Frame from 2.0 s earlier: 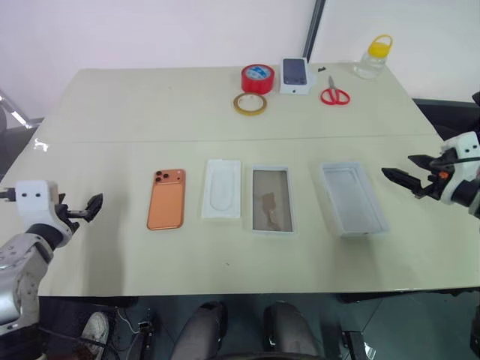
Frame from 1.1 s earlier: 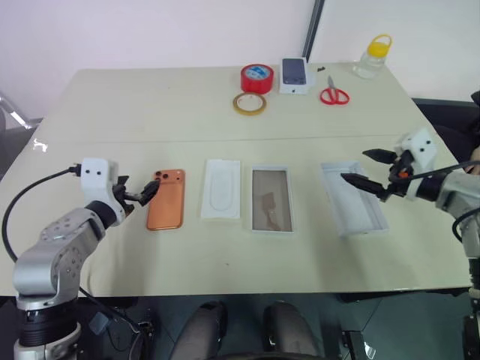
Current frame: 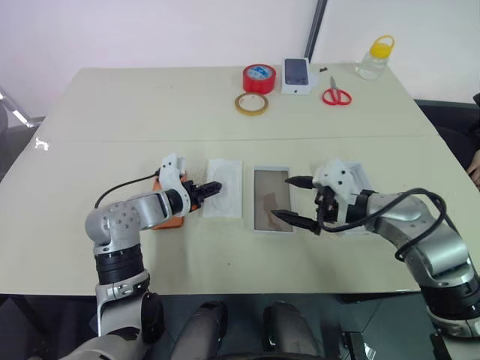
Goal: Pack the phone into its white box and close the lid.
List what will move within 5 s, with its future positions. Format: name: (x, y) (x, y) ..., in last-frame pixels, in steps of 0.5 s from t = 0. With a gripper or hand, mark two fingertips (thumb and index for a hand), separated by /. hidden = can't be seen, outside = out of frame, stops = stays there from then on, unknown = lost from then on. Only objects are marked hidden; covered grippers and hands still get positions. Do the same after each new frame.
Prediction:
white insert tray: (222, 188) (225, 187) (211, 162) (215, 154) (226, 178) (230, 183) stops
white box base: (272, 200) (272, 200) (257, 195) (233, 184) (233, 184) (233, 184) (232, 184) stops
left gripper: (222, 184)/(209, 195) (215, 187)/(213, 196) (199, 164)/(196, 170) (202, 157)/(199, 164) (214, 178)/(212, 187) (236, 175)/(215, 191) (213, 186)/(192, 189) (189, 205)/(167, 190) (187, 204)/(164, 195) (183, 200)/(159, 200) (181, 197)/(156, 205)
right gripper: (271, 211)/(285, 181) (269, 240)/(273, 209) (254, 229)/(265, 202) (234, 224)/(233, 196) (263, 211)/(265, 184) (259, 209)/(263, 182) (244, 195)/(246, 178) (228, 180)/(229, 177) (214, 190)/(215, 186) (198, 200)/(199, 197) (186, 209)/(187, 205)
human hand: (467, 173)/(472, 180) (467, 172)/(471, 179) (464, 171)/(469, 178) (464, 171)/(469, 178) (464, 171)/(469, 178) (464, 171)/(469, 178) (463, 170)/(467, 177) (461, 169)/(465, 176) (458, 168)/(463, 176) stops

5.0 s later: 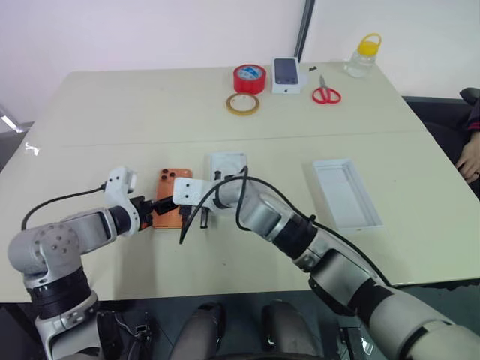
orange phone: (172, 198) (172, 195) (172, 195) (175, 193) (191, 186) (218, 175) (233, 177) (233, 181) (233, 181) (236, 182) (258, 188)
white box base: (228, 183) (228, 183) (228, 183) (228, 183) (230, 183) (233, 183) (233, 183) (233, 183) (233, 183) (237, 184) (258, 190)
left gripper: (181, 197)/(156, 205) (182, 199)/(165, 203) (175, 193)/(166, 199) (172, 188)/(168, 195) (186, 182)/(183, 189) (215, 172)/(211, 178) (231, 170)/(222, 179) (234, 166)/(212, 184) (216, 173)/(194, 184) (202, 178)/(201, 181) (237, 187)/(235, 190)
right gripper: (186, 209)/(187, 205) (188, 207)/(189, 203) (189, 205)/(190, 202) (196, 200)/(197, 197) (217, 194)/(218, 191) (248, 180)/(249, 178) (258, 178)/(259, 176) (257, 179)/(259, 177) (258, 178)/(259, 176) (256, 182)/(257, 179) (276, 190)/(277, 187)
human hand: (456, 167)/(461, 175) (455, 166)/(459, 174) (453, 165)/(458, 174) (453, 165)/(457, 173) (455, 166)/(459, 174) (459, 168)/(464, 176) (461, 169)/(465, 176) (460, 169)/(465, 176) (459, 168)/(464, 176) (461, 169)/(466, 177) (465, 171)/(469, 178)

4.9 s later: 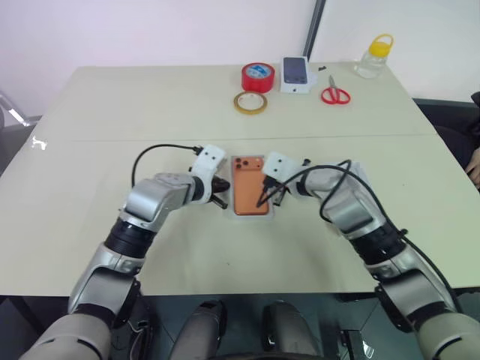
orange phone: (250, 185) (290, 201) (300, 204) stops
white box base: (251, 187) (290, 202) (300, 205) stops
white box lid with phone picture: (354, 199) (354, 199) (356, 199) (357, 198) (359, 196) (330, 159) (273, 176) (260, 204) (272, 206) (285, 207) (287, 208)
left gripper: (229, 184)/(228, 187) (267, 199)/(265, 201) (270, 201)/(268, 203) (246, 198)/(244, 200) (248, 214)/(247, 215) (233, 202)/(231, 204) (218, 184)/(216, 187) (225, 189)/(224, 192) (233, 195)/(232, 198) (241, 202)/(240, 204) (260, 215)/(258, 217)
right gripper: (269, 187)/(269, 184) (306, 202)/(307, 199) (316, 204)/(321, 196) (322, 200)/(338, 181) (330, 200)/(338, 193) (310, 164)/(314, 165) (259, 175)/(266, 178) (252, 195)/(259, 198) (280, 193)/(285, 193) (309, 191)/(311, 188) (315, 197)/(316, 194)

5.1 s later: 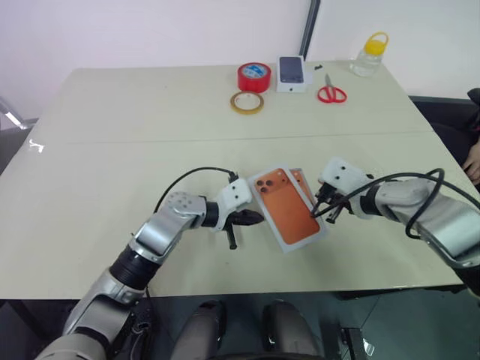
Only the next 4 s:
white box lid with phone picture: (287, 208) (293, 205) (292, 206) (295, 201) (299, 199) (301, 199) (301, 199) (303, 200) (300, 202)
left gripper: (264, 218)/(263, 220) (273, 197)/(271, 200) (265, 203)/(264, 205) (272, 209)/(271, 211) (275, 202)/(273, 204) (276, 196)/(275, 198) (270, 200)/(269, 202) (284, 182)/(283, 184) (275, 205)/(273, 208)
right gripper: (316, 199)/(317, 196) (317, 201)/(317, 197) (315, 201)/(316, 197) (317, 198)/(318, 195) (320, 199)/(321, 196) (322, 201)/(323, 198) (326, 197)/(327, 194) (315, 218)/(317, 215) (315, 217)/(317, 214)

